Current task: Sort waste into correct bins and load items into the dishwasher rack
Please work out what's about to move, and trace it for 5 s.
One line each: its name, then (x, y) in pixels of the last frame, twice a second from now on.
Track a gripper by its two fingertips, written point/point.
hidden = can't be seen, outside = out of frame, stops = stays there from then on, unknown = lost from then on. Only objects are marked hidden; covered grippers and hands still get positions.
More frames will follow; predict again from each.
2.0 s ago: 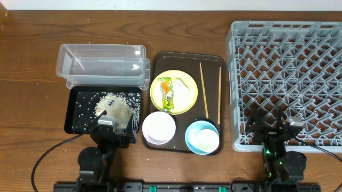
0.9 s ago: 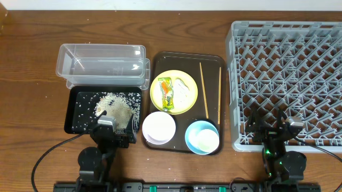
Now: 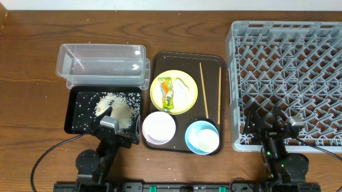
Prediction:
white cup: (207, 140) (207, 140) (207, 140) (207, 140) (207, 140) (189, 110) (183, 104) (203, 105) (263, 104) (274, 116) (268, 115)
robot's left gripper: (112, 108)/(138, 115) (111, 101)/(138, 106) (142, 101)/(164, 103) (182, 126)/(198, 136) (198, 135)/(201, 137) (174, 103)/(175, 103) (168, 102)/(169, 102) (168, 103)/(169, 103) (161, 102)/(168, 101) (158, 101)/(166, 100) (153, 111)/(166, 111)
robot's right gripper: (250, 107)/(273, 107) (256, 100)/(284, 100) (248, 92)/(274, 95) (247, 92)/(273, 95) (247, 93)/(273, 95) (240, 93)/(263, 90) (197, 116)/(204, 92) (189, 116)/(193, 100) (260, 106)/(274, 111) (269, 116)/(284, 125) (257, 92)/(276, 99)

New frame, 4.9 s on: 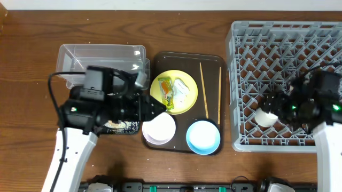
pale pink bowl: (159, 128) (159, 128) (156, 126) (141, 118) (125, 110) (125, 99) (127, 102) (146, 114) (160, 119) (169, 124) (169, 124)
yellow plate: (174, 92) (174, 92) (174, 91) (178, 86) (181, 82) stops
yellow-green snack wrapper: (166, 94) hidden (167, 93) (170, 89) (174, 84) stops
crumpled white napkin: (182, 91) (182, 91) (182, 90) (185, 86) (188, 81) stops
robot's left gripper: (154, 110)/(165, 109) (158, 118)/(172, 120) (173, 126)/(178, 127) (176, 121)/(176, 121) (136, 103)/(136, 103) (124, 92)/(124, 92) (124, 93)/(124, 92) (155, 113)/(156, 113) (172, 120)/(173, 120) (169, 119)/(179, 120) (157, 87)/(176, 90)
robot's right gripper: (259, 101)/(278, 110) (239, 93)/(258, 89) (237, 94)/(255, 91) (237, 94)/(255, 91) (237, 94)/(256, 91) (237, 94)/(256, 92) (237, 94)/(256, 92) (238, 92)/(257, 89) (238, 92)/(258, 89) (235, 95)/(255, 92) (235, 95)/(255, 92)

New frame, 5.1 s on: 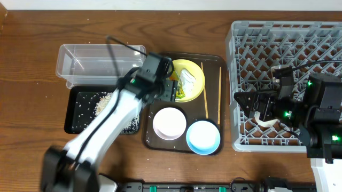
yellow-green snack wrapper: (174, 83) (174, 83) (172, 71) (133, 58) (127, 62) (127, 62) (126, 62) (113, 66) stops
crumpled white napkin: (188, 81) (188, 81) (188, 83) (188, 83) (188, 83) hidden hidden (132, 71) stops
robot's left gripper: (157, 87)/(175, 90) (170, 87)/(176, 89) (164, 70)/(164, 70) (128, 62)/(144, 61) (180, 81)/(195, 86) (180, 87)/(181, 88) (128, 64)/(129, 64) (115, 64)/(133, 63) (90, 65)/(121, 64) (84, 74)/(117, 72) (85, 86)/(117, 86)

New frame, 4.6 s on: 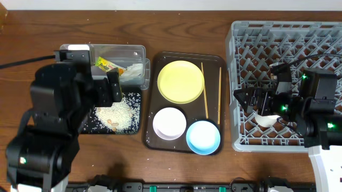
light blue bowl: (203, 138) (203, 138) (203, 138) (203, 138) (203, 138) (203, 138) (203, 138) (208, 126) (221, 97) (287, 63) (297, 61)
robot's left gripper: (83, 72)/(116, 70) (87, 94)/(118, 94) (97, 112)/(124, 112) (105, 112)/(132, 113) stops
robot's right gripper: (235, 92)/(257, 92) (235, 92)/(258, 92) (235, 92)/(258, 92) (235, 92)/(258, 92) (235, 92)/(258, 92) (218, 98)/(237, 94) (202, 121)/(218, 114) (209, 128)/(211, 127) (231, 102)/(231, 102) (317, 72)/(317, 72) (300, 69)/(300, 69)

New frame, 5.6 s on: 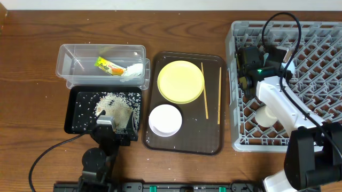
pale pink bowl: (165, 121) (165, 121) (165, 121) (177, 109) (255, 67) (315, 62) (317, 73) (305, 72) (292, 72) stops
light blue bowl: (280, 65) (261, 76) stops
robot's right gripper: (291, 75)/(291, 75) (249, 80)/(265, 81) (179, 103)/(192, 98) (186, 119)/(186, 119) (273, 55)/(273, 55) (341, 71)/(341, 71) (306, 72)/(320, 73) (251, 58)/(271, 58) (183, 96)/(199, 93) (192, 101)/(195, 102) (206, 82)/(206, 82)

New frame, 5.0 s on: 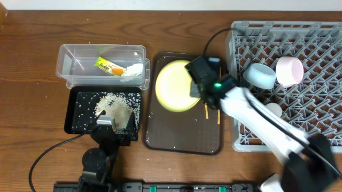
yellow plate: (180, 86) (281, 21) (286, 31) (275, 39) stops
wooden chopstick: (205, 91) (205, 91) (205, 91) (205, 91) (203, 92) (208, 80) (222, 62) (231, 66) (240, 70) stops
wooden chopstick: (220, 95) (220, 95) (220, 95) (220, 95) (220, 95) (220, 95) (220, 95) (220, 95) (220, 95) (211, 93) (206, 92)
robot's right gripper: (206, 82)/(206, 82) (309, 41)/(309, 41) (302, 43)/(304, 44) (233, 44)/(253, 42) (197, 99)/(207, 97) (203, 101)/(203, 101) (240, 72)/(241, 72) (208, 85)/(218, 83) (209, 100)/(219, 100) (214, 103)/(214, 103) (221, 78)/(221, 78)

